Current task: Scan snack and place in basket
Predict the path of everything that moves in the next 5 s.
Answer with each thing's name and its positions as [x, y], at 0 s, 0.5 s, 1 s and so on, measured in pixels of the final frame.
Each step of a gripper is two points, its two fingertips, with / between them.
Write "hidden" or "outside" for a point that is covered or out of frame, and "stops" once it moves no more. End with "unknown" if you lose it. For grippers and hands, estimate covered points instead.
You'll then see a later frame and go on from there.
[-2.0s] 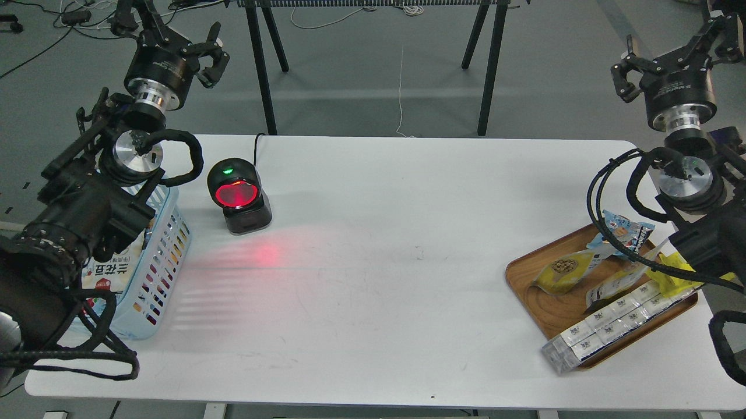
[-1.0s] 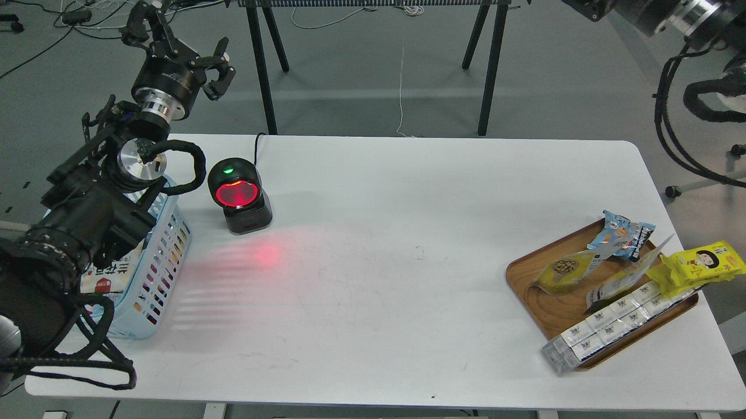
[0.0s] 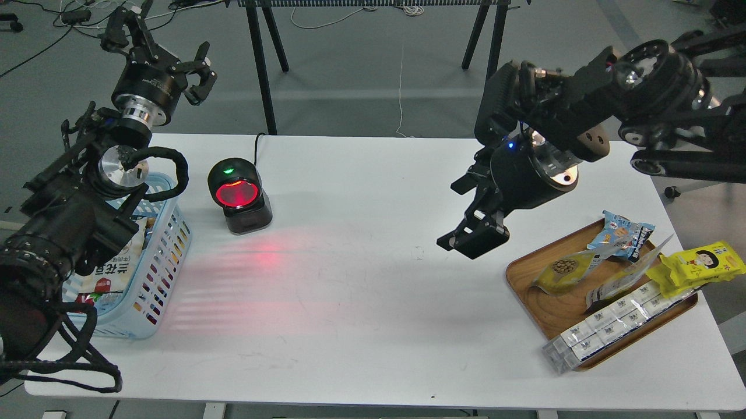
yellow and white snack pouch: [570, 269] [570, 269] [570, 269] [568, 268] [552, 244] [489, 225] [424, 225] [384, 234] [371, 235] [374, 240] [380, 246]
robot's right gripper: [439, 241]/[455, 192] [559, 290]/[549, 237] [593, 276]/[587, 248] [585, 256]/[585, 256] [590, 251]/[590, 251] [513, 210]/[513, 210] [433, 213]/[433, 213] [405, 221]/[405, 221] [393, 223]/[393, 223] stops

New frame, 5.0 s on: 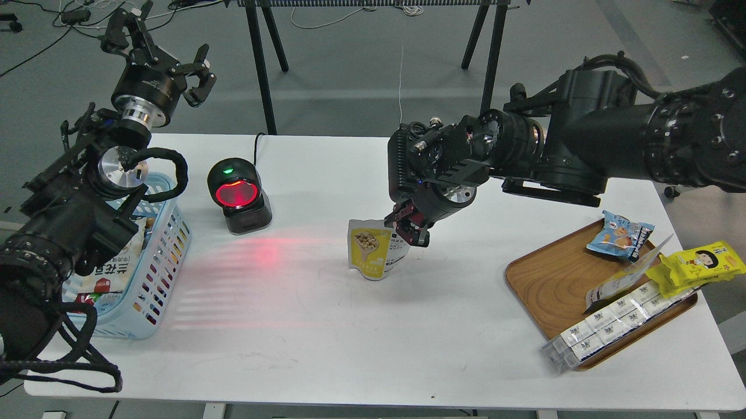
yellow and white snack pouch: [380, 247] [386, 248] [388, 249] [388, 249] [388, 249] [388, 249] [388, 249] [388, 249] [392, 249] [357, 235] [322, 221]
robot's left gripper: [159, 20]/[210, 58] [159, 20]/[210, 58] [159, 9]/[211, 49] outside/[217, 11] outside [430, 26]/[390, 30] [450, 196]/[427, 149] [395, 237]/[384, 206] [388, 234]/[386, 228] [388, 228]/[388, 227] [329, 204]/[328, 203]
robot's right gripper: [393, 228]/[393, 225] [393, 238]/[392, 209] [382, 238]/[382, 206] [412, 119]/[438, 79] outside/[605, 16] outside/[659, 39] [738, 43]/[670, 68] [717, 63]/[652, 86] [714, 67]/[650, 90] [716, 62]/[652, 85] [717, 60]/[652, 84]

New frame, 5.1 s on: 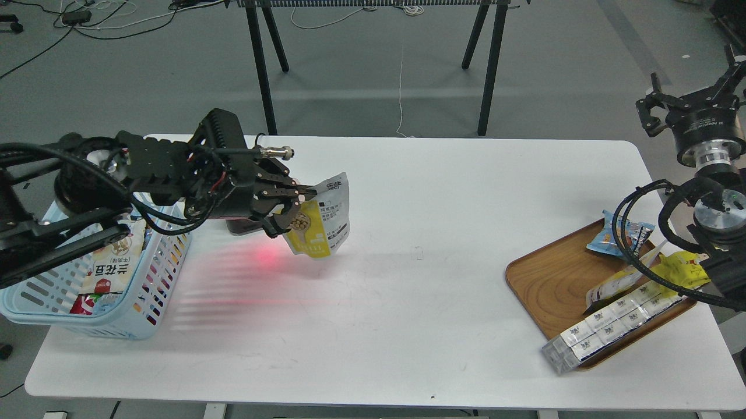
yellow and white snack pouch: [317, 219] [277, 234] [258, 227] [255, 232] [253, 227] [251, 221] [251, 211] [240, 200] [136, 179] [75, 230] [108, 275]
robot's left gripper: [312, 197]/[312, 196] [266, 209]/[266, 208] [242, 207]/[241, 206] [239, 207]/[239, 207] [237, 207]/[236, 207] [236, 199]/[236, 198] [241, 194]/[240, 193] [224, 174]/[224, 174] [84, 151]/[83, 150] [34, 203]/[31, 200] [50, 217]/[6, 164]

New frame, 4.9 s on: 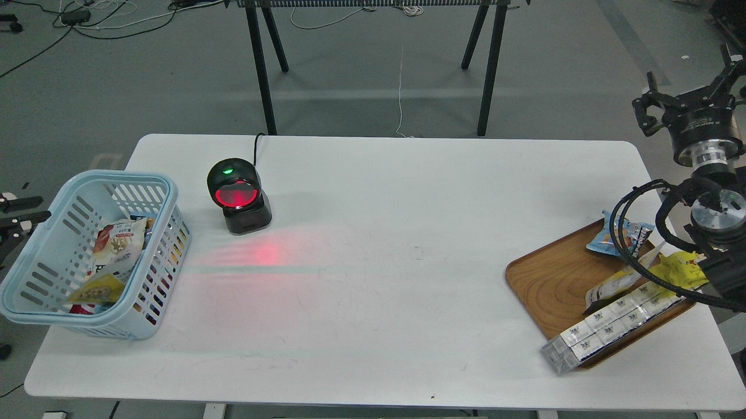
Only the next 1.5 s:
robot's left gripper: [40, 238]/[1, 183] [65, 14]/[27, 23] outside outside/[150, 16]
robot's right gripper: [712, 58]/[647, 82] [723, 48]/[655, 73] [739, 19]/[667, 47] [723, 23]/[653, 50]

